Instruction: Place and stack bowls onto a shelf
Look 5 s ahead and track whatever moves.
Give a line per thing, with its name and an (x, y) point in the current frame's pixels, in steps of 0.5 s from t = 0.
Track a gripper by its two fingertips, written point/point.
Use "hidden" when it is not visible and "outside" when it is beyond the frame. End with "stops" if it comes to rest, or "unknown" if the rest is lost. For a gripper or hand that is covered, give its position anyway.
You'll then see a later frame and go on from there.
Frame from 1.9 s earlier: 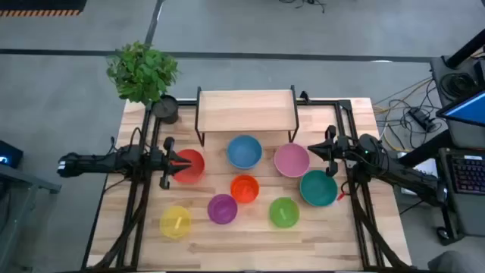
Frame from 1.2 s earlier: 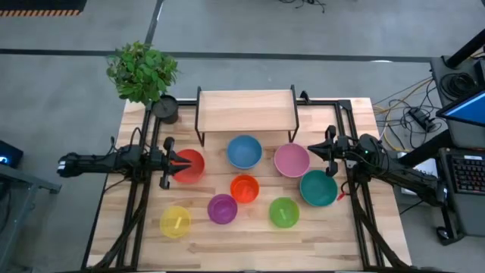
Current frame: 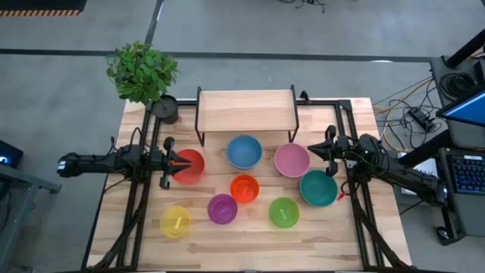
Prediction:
red bowl: (186, 167) (186, 167) (186, 167) (186, 167) (186, 167) (186, 167) (186, 167) (186, 167) (192, 171) (197, 175) (211, 147)
robot's left gripper: (192, 163)/(192, 166) (183, 152)/(182, 154) (177, 147)/(176, 149) (196, 149)/(196, 150) (190, 165)/(191, 165) (194, 176)/(195, 177) (192, 175)/(199, 179) (197, 175)/(203, 180) (199, 179)/(200, 180) (201, 191)/(201, 191) (217, 175)/(217, 175)

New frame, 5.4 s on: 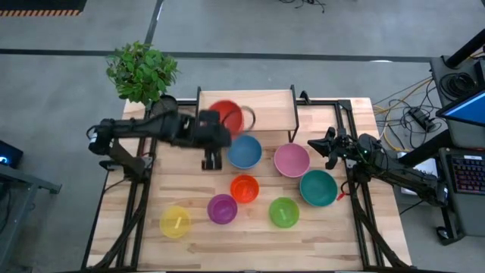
red bowl: (225, 118) (223, 97) stops
robot's left gripper: (224, 139)/(224, 139) (224, 115)/(224, 115) (222, 117)/(222, 117) (223, 117)/(223, 118) (222, 114)/(223, 119) (219, 106)/(221, 113) (224, 125)/(226, 134) (220, 145)/(221, 154) (220, 146)/(221, 155) (218, 150)/(219, 159) (218, 160)/(219, 169)
robot's right gripper: (306, 143)/(306, 143) (306, 143)/(306, 143) (306, 143)/(306, 143) (306, 143)/(306, 143) (306, 143)/(306, 143) (306, 143)/(306, 143) (308, 146)/(308, 146) (310, 140)/(310, 140) (292, 143)/(292, 143) (289, 169)/(289, 169) (287, 199)/(287, 199)

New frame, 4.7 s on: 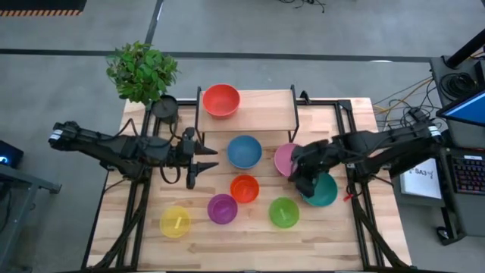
light green bowl: (284, 212) (284, 212) (284, 212) (284, 212) (283, 212) (278, 214) (268, 219) (255, 182) (258, 131) (265, 112) (268, 106)
robot's left gripper: (218, 154)/(219, 163) (220, 165)/(221, 174) (221, 169)/(221, 178) (220, 171)/(220, 180) (220, 171)/(220, 180) (220, 171)/(220, 180) (220, 170)/(220, 180) (221, 170)/(220, 180) (219, 170)/(219, 179) stops
robot's right gripper: (288, 181)/(288, 181) (291, 217)/(291, 217) (283, 228)/(283, 228) (281, 231)/(281, 224) (282, 230)/(282, 223) (282, 229)/(282, 229) (268, 235)/(268, 235) (259, 198)/(259, 198) (261, 147)/(261, 147) (270, 113)/(270, 113) (267, 114)/(267, 114)

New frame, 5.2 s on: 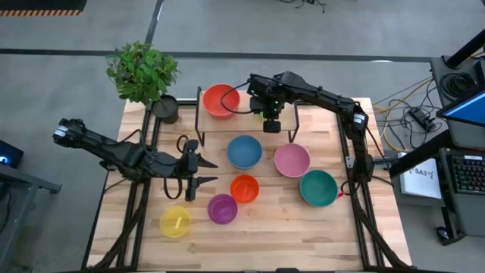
robot's left gripper: (218, 167)/(218, 177) (218, 168)/(218, 177) (216, 171)/(217, 179) (217, 188)/(218, 195) (218, 191)/(219, 198) (217, 192)/(218, 198) (217, 195)/(217, 195) (218, 195)/(218, 195) (218, 196)/(218, 196) (218, 195)/(218, 195) (217, 185)/(219, 193)
robot's right gripper: (267, 115)/(267, 115) (268, 116)/(268, 110) (265, 133)/(265, 128) (274, 175)/(273, 170) (272, 189)/(272, 184) (270, 190)/(270, 186) (265, 194)/(264, 189) (237, 198)/(238, 188) (218, 200)/(219, 192) (219, 195)/(219, 195) (221, 193)/(221, 193)

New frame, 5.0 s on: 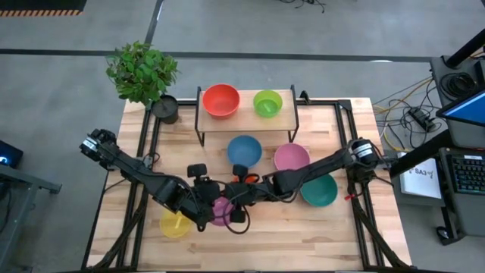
purple bowl: (221, 210) (221, 209) (226, 206) (233, 194) (248, 155) (266, 106) (269, 96) (268, 99) stops
robot's left gripper: (217, 185)/(219, 193) (217, 179)/(220, 193) (215, 180)/(219, 194) (213, 178)/(216, 191) (206, 158)/(211, 171) (205, 156)/(211, 168) (205, 154)/(210, 167) (205, 154)/(210, 167) (205, 158)/(210, 171) (218, 170)/(221, 181) (236, 168)/(236, 178)
robot's right gripper: (221, 193)/(221, 193) (221, 191)/(221, 191) (223, 190)/(223, 190) (229, 182)/(229, 182) (250, 148)/(250, 148) (273, 90)/(273, 90) (274, 85)/(274, 85) (272, 86)/(275, 84) (271, 88)/(273, 84) (276, 137)/(277, 133) (281, 167)/(280, 162)

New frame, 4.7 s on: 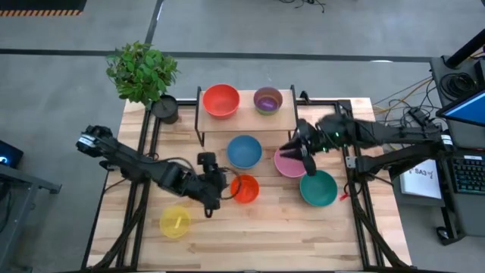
blue bowl: (244, 152) (244, 152) (244, 152) (242, 150) (239, 149) (235, 151) (234, 155) (229, 114) (219, 96) stops
robot's left gripper: (227, 171)/(228, 182) (240, 167)/(239, 176) (240, 161)/(239, 169) (240, 164)/(240, 168) (239, 166)/(239, 166) (235, 168)/(235, 168) (228, 178)/(228, 178) (227, 133)/(227, 133) (221, 108)/(221, 108) (222, 111)/(222, 111) (222, 107)/(223, 112)
robot's right gripper: (280, 154)/(280, 149) (279, 173)/(278, 168) (279, 182)/(278, 177) stops

